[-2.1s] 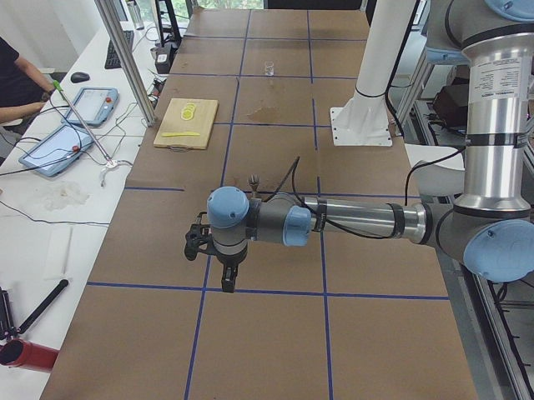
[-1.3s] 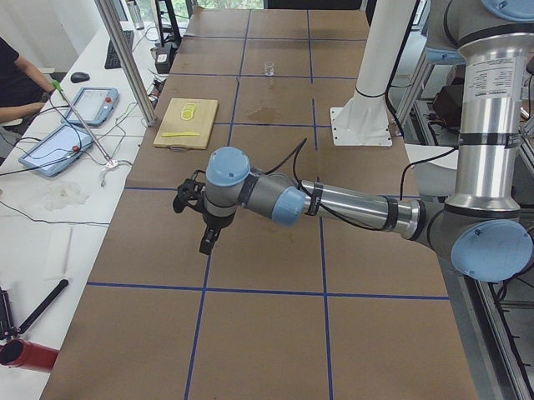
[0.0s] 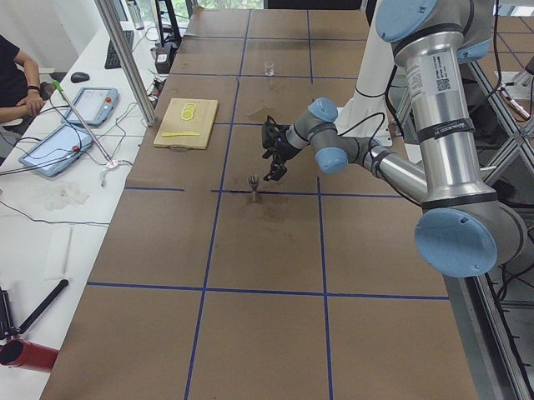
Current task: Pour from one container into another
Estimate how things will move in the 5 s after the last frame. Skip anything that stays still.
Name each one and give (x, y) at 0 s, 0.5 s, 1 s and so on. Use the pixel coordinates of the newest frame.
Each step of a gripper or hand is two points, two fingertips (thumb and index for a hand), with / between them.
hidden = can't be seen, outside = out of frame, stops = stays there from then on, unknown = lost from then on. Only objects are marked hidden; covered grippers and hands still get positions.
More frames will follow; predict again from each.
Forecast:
steel jigger: (254, 188) (254, 188) (254, 188) (254, 188) (254, 188) (254, 188) (254, 187) (254, 187) (250, 177) (244, 164) (238, 139)
person's left hand: (28, 105)/(31, 112) outside outside (4, 114)/(6, 121) (21, 108)/(23, 115) (33, 102)/(34, 108) (40, 95)/(39, 102) (46, 89)/(44, 95) (42, 91)/(39, 97) (34, 97)/(30, 102) (29, 94)/(26, 100)
person's right hand: (36, 105)/(42, 108) (41, 104)/(45, 107) (43, 103)/(47, 106) (42, 103)/(46, 106) (39, 102)/(44, 105) (39, 99)/(45, 102) (41, 94)/(47, 98) (43, 89)/(50, 94) (42, 92)/(49, 95) stops
robot's left gripper: (264, 179)/(263, 159) (279, 189)/(275, 170) (270, 195)/(266, 177) (262, 196)/(259, 179) (258, 196)/(255, 181) (254, 196)/(251, 182) (252, 196)/(250, 185) (251, 195)/(250, 187) (249, 187)/(248, 183) (241, 170)/(240, 166) (235, 143)/(235, 140)
robot's right gripper: outside outside outside outside outside outside outside outside outside (258, 1)/outside (259, 9)/(260, 4)

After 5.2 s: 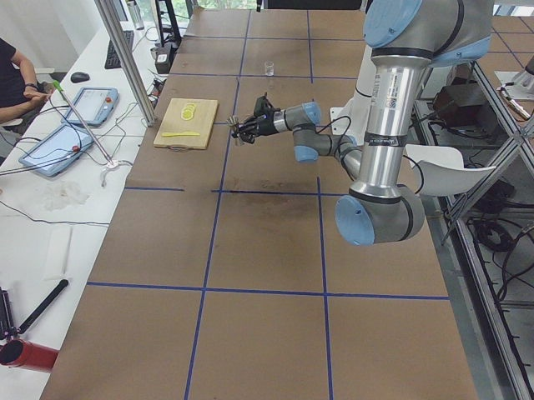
steel jigger: (235, 130) (237, 123) (239, 116) (241, 110) stops
person's left hand: (27, 93)/(25, 99) (30, 92)/(31, 98) (33, 91)/(36, 97) (35, 91)/(40, 97) (32, 95)/(37, 102) (32, 98)/(31, 104) (40, 95)/(39, 101) (48, 92)/(47, 97) stops
robot's left gripper: (232, 135)/(234, 131) (236, 119)/(238, 115) stops
robot's right gripper: (259, 14)/(260, 8) (259, 27)/(260, 20) (262, 38)/(264, 31) (267, 46)/(267, 38) (267, 58)/(266, 50) (269, 66)/(268, 57) (270, 71)/(269, 61) (269, 74)/(268, 64) stops

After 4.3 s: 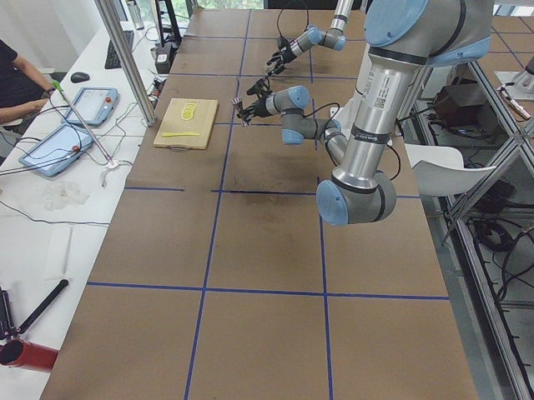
steel jigger: (241, 112) (241, 112) (241, 112) (241, 111) (243, 109) (249, 105) (255, 101) (257, 99) (259, 96) stops
small clear glass cup: (269, 69) (269, 69) (269, 69) (269, 69) (266, 68) (259, 66) (252, 64) stops
robot's left gripper: (238, 116)/(241, 113) (238, 116)/(241, 113) (238, 116)/(240, 113) (237, 115)/(240, 112) (240, 109)/(243, 106) (248, 100)/(251, 98) (254, 104)/(258, 102) (258, 103)/(262, 101) (258, 99)/(262, 97) stops
robot's right gripper: (268, 75)/(267, 66) (268, 76)/(267, 67) (267, 74)/(266, 69) (267, 73)/(266, 68) (264, 69)/(261, 63) (256, 72)/(252, 66) (251, 70)/(246, 63) (248, 66)/(242, 59) (248, 68)/(242, 60) (250, 70)/(243, 63) (252, 71)/(244, 64)

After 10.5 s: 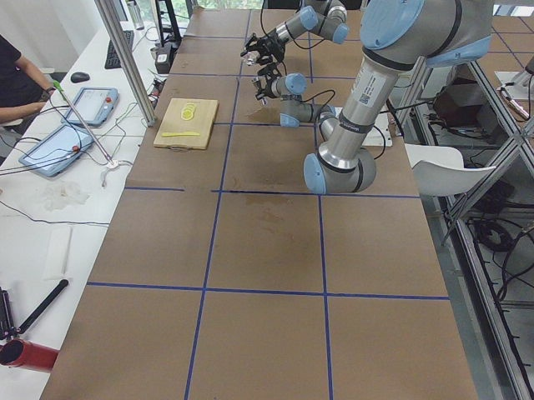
steel jigger: (260, 92) (260, 92) (260, 92) (260, 92) (260, 94) (249, 97) (243, 116) (239, 141) (235, 167) (239, 179) (247, 182)
small clear glass cup: (250, 58) (251, 58) (252, 57) (252, 56) (249, 53) (248, 52) (249, 50) (251, 49) (254, 47) stops
robot's left gripper: (258, 94)/(261, 92) (258, 94)/(261, 92) (258, 93)/(261, 91) (258, 93)/(261, 91) (257, 96)/(261, 94) (249, 99)/(252, 96) (235, 112)/(238, 109) (228, 143)/(230, 139) (230, 175)/(231, 171) (236, 191)/(236, 186) (246, 189)/(247, 185)
robot's right gripper: (248, 65)/(241, 57) (250, 66)/(243, 58) (250, 63)/(244, 55) (251, 65)/(244, 56) (248, 61)/(241, 52) (247, 59)/(242, 51) (248, 55)/(245, 49) (249, 53)/(249, 48) (252, 50)/(254, 46) stops

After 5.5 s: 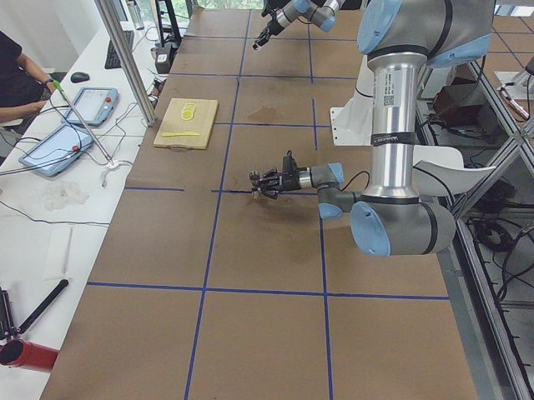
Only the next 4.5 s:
small clear glass cup: (256, 45) (256, 46) (256, 48) (257, 50) (258, 51) (259, 52) (263, 59) (268, 65) (272, 71) (273, 72)
person's left hand: (50, 89)/(52, 95) (62, 76)/(69, 73) (71, 67)/(80, 59) (72, 67)/(80, 59) (67, 72)/(74, 66) (61, 77)/(67, 74) outside outside outside outside
robot's left gripper: (251, 188)/(252, 184) (254, 188)/(254, 184) (254, 191)/(256, 181) (258, 190)/(262, 175) (266, 199)/(272, 183) (275, 196)/(283, 179) (277, 192)/(285, 174) (274, 179)/(285, 161) stops
robot's right gripper: (254, 49)/(255, 44) (254, 50)/(255, 45) (254, 51)/(256, 46) (255, 53)/(256, 48) (256, 54)/(257, 49) (257, 56)/(257, 51) (261, 65)/(262, 60) (268, 73)/(268, 67) stops

